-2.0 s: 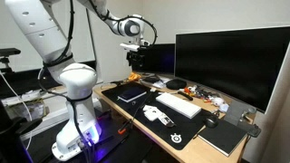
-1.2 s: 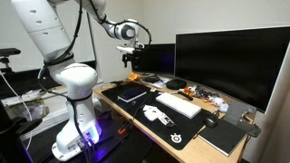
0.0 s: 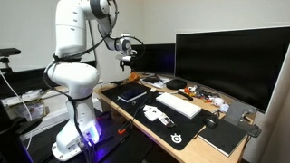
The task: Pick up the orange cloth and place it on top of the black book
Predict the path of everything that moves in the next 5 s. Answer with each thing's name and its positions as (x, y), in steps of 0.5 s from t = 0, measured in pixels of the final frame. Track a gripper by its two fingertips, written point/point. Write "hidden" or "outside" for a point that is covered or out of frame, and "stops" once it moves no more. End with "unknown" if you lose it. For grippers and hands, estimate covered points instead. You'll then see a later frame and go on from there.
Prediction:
gripper: (132, 72)/(124, 71) (133, 73)/(125, 72) (132, 73)/(125, 72) (130, 75)/(123, 74) (131, 77)/(124, 77) (131, 78)/(123, 78) (131, 78)/(124, 78) (131, 78)/(124, 78) (132, 78)/(125, 78) (131, 78)/(128, 78) (129, 77)/(129, 77)

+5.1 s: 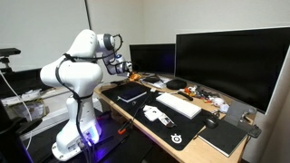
orange cloth: (135, 77) (134, 77) (133, 77) (130, 79) (126, 78) (121, 75) (118, 73) (118, 72) (115, 72) (119, 71) (122, 69)
gripper: (129, 77)/(129, 77) (129, 76)/(129, 76) (128, 75)/(128, 75) (125, 73)/(124, 73) (121, 69)/(121, 69) (118, 63)/(118, 63) (117, 59)/(117, 59) (115, 55)/(115, 55) (113, 56)/(113, 56) (115, 55)/(115, 55) (121, 52)/(121, 52)

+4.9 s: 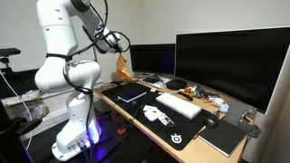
orange cloth: (122, 69) (121, 70) (119, 71) (120, 71) (122, 71) (125, 73) (128, 74) (128, 76) (127, 77) (127, 78) (126, 79)
gripper: (120, 52)/(120, 52) (121, 52)/(121, 52) (119, 55)/(119, 55) (119, 55)/(119, 55) (124, 54)/(124, 54) (130, 55)/(130, 55) (128, 59)/(128, 59) (124, 60)/(124, 60) (124, 60)/(123, 60) (127, 61)/(127, 61) (124, 63)/(124, 63)

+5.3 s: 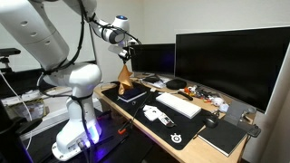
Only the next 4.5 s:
orange cloth: (125, 79) (128, 82) (128, 84) (130, 84) (132, 85) (134, 88) (135, 92) stops
gripper: (125, 63)/(125, 63) (130, 66)/(130, 66) (130, 70)/(130, 70) (135, 69)/(135, 69) (137, 71)/(137, 71) (137, 76)/(137, 76) (140, 81)/(140, 81) (141, 85)/(137, 84) (139, 80)/(132, 78) (134, 75)/(128, 72)

